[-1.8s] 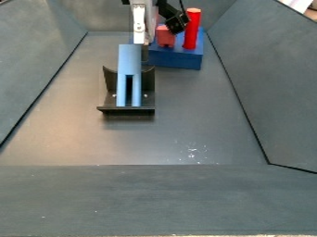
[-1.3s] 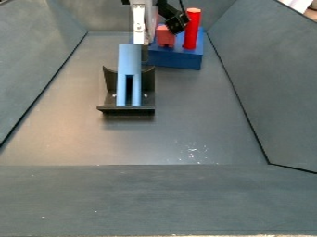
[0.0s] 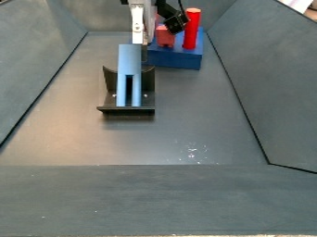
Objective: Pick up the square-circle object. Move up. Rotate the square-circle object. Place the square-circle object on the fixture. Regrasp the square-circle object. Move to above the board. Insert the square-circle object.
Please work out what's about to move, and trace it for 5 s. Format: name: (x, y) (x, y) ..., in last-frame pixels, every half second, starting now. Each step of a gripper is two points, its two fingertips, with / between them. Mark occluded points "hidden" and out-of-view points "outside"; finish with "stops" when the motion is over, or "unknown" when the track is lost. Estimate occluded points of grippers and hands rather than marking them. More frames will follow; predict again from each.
light blue two-pronged square-circle peg: (129, 74) (129, 74) (129, 74) (135, 67) (152, 51) (170, 35) (188, 20) (185, 25) (188, 23) (192, 22) (195, 22)
gripper: (143, 61)/(140, 46) (142, 61)/(138, 47) (142, 61)/(138, 47) (146, 53)/(145, 46) (165, 37)/(166, 27) (189, 12)/outside (202, 1)/outside outside outside outside outside

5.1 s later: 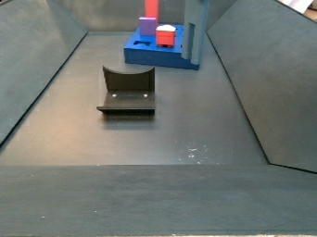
light blue two-pronged square-circle peg: (195, 22) (198, 22) (200, 23) (200, 39) (198, 49) (196, 59) (195, 63) stops
gripper: outside outside outside (212, 24)/(193, 24) (207, 50)/(190, 50) (206, 52)/(189, 52) (206, 52)/(189, 52) (220, 38)/(179, 37) (224, 22)/(183, 23) (220, 21)/(187, 27) (214, 19)/(192, 29)

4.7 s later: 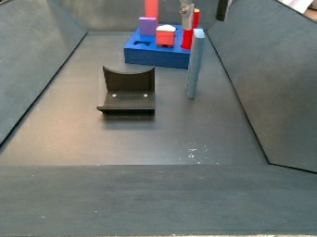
light blue two-pronged square-circle peg: (195, 63) (195, 63) (195, 63) (195, 63) (195, 63) (195, 63) (195, 63) (195, 63) (195, 62) (196, 57) (198, 48)
gripper: (218, 20)/(189, 28) (212, 19)/(195, 30) (205, 18)/(202, 31) (198, 17)/(211, 31) (192, 18)/(218, 31) (187, 19)/(223, 29) (184, 21)/(226, 27) (183, 23)/(225, 25) (182, 37)/(223, 37) (187, 57)/(210, 57) (191, 39)/(209, 40)

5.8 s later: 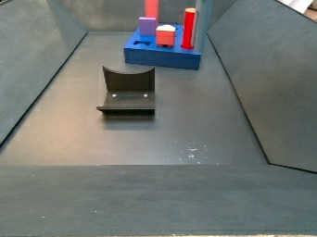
light blue two-pronged square-circle peg: (203, 12) hidden hidden hidden hidden hidden (188, 1) (189, 2) (190, 4) (191, 6) (194, 8)

